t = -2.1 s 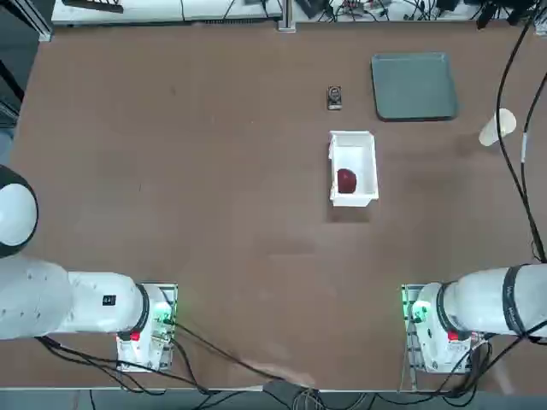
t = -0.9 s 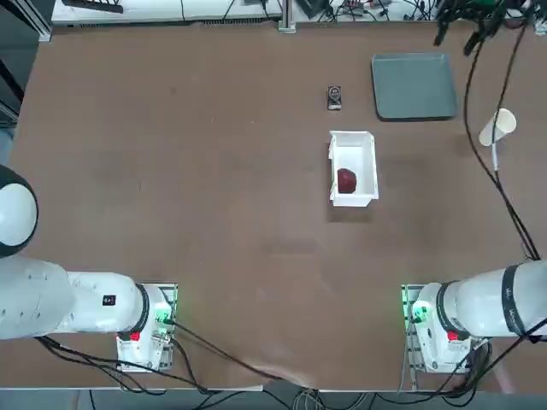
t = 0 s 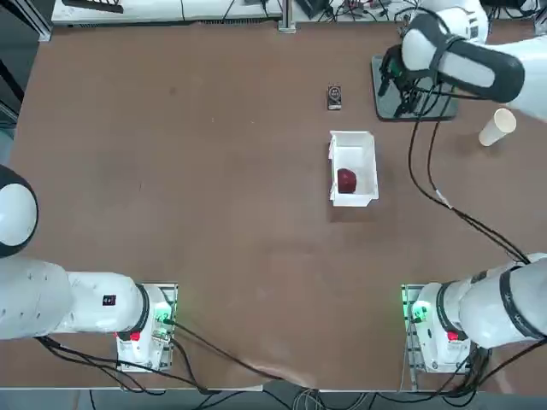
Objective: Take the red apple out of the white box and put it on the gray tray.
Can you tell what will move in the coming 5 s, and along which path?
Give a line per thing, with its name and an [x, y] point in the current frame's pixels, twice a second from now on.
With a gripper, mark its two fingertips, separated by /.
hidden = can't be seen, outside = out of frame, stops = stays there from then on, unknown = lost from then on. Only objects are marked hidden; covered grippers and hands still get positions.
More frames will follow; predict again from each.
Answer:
black two-finger gripper: [380, 96]/[396, 118] [378, 107]/[391, 132] [377, 116]/[387, 143] [373, 125]/[382, 152] [364, 135]/[371, 162] [357, 146]/[363, 173] [353, 154]/[358, 180] [349, 162]/[354, 187] stops

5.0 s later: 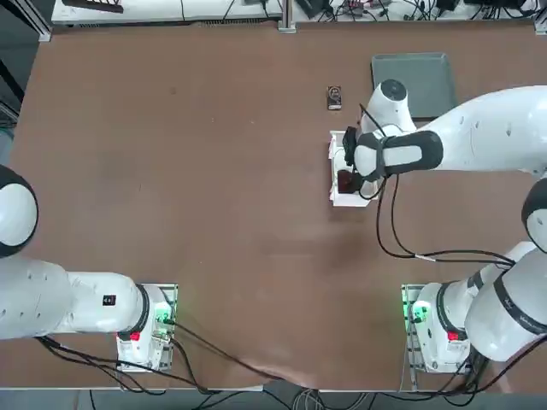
red apple: [346, 182] [346, 182] [346, 182] [346, 181] [345, 179] [350, 173] [370, 150] [391, 127] [408, 110] [420, 99] [432, 88]
black two-finger gripper: [349, 166]/[353, 190] [349, 168]/[353, 191] [348, 170]/[352, 191] [347, 170]/[350, 190] [347, 169]/[349, 189] [351, 162]/[354, 182] [371, 139]/[377, 158] [390, 116]/[400, 134] [405, 99]/[418, 115] [415, 90]/[430, 101] [424, 80]/[442, 87]

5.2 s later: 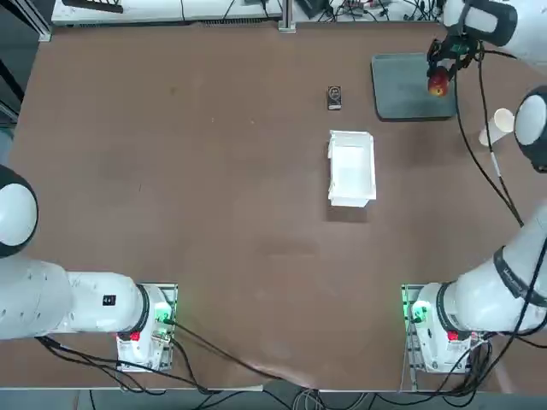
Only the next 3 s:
red apple: [438, 82] [430, 89] [423, 91] [419, 88] [416, 85] [413, 82] [409, 79]
black two-finger gripper: [429, 75]/[448, 80] [421, 83]/[439, 85] [417, 83]/[436, 84] [416, 75]/[438, 75] [431, 54]/[455, 56] [445, 34]/[472, 36] [460, 13]/[489, 17]

